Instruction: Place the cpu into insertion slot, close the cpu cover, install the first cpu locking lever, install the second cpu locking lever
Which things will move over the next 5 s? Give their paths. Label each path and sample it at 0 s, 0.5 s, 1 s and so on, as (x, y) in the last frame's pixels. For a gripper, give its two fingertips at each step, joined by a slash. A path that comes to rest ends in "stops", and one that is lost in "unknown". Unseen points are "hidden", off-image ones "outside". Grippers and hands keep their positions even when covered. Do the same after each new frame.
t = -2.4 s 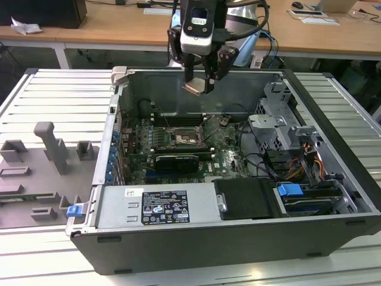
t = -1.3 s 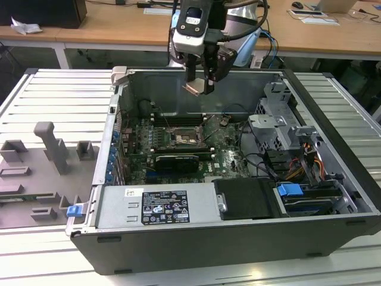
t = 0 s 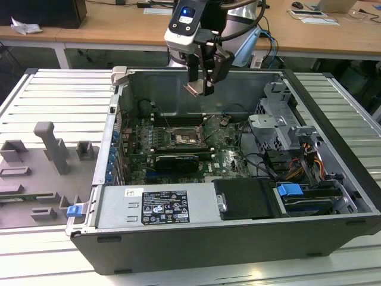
silver CPU chip: (198, 88) (198, 88) (198, 88) (199, 89) (199, 89) (199, 90) (199, 90) (200, 90) (200, 91) (200, 92) (200, 95)
gripper: (207, 95)/(194, 84) (207, 96)/(195, 84) (206, 96)/(195, 84) (206, 97)/(196, 85) (206, 97)/(196, 85) (205, 98)/(197, 86) (204, 99)/(197, 86) (204, 100)/(198, 87) (203, 100)/(198, 87) (202, 101)/(199, 88) (202, 105)/(199, 91)

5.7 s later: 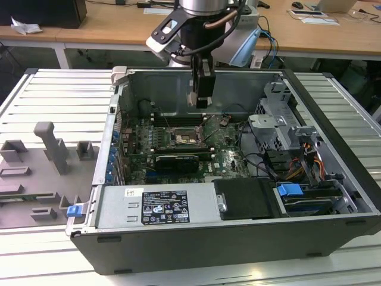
silver CPU chip: (199, 99) (199, 101) (199, 103) (198, 105) (198, 108) (198, 110) (197, 113) (195, 116) (192, 121) (192, 123) (191, 124)
gripper: (201, 109)/(198, 95) (201, 110)/(198, 97) (201, 112)/(198, 99) (201, 114)/(198, 101) (200, 116)/(197, 103) (200, 119)/(197, 106) (199, 122)/(196, 109) (197, 127)/(195, 114) (194, 129)/(192, 116) (194, 131)/(191, 118) (193, 133)/(190, 120)

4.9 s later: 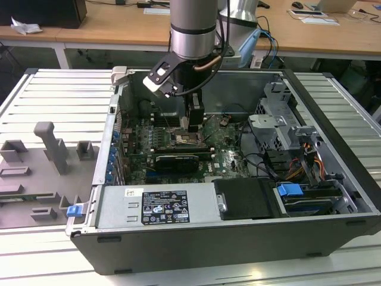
silver CPU chip: (191, 124) (190, 126) (189, 128) (189, 129) (188, 130) (188, 132) (187, 133) stops
gripper: (193, 132)/(190, 119) (192, 135)/(189, 122) (191, 137)/(188, 124) (190, 137)/(188, 125) (190, 138)/(188, 126) (189, 140)/(187, 127) stops

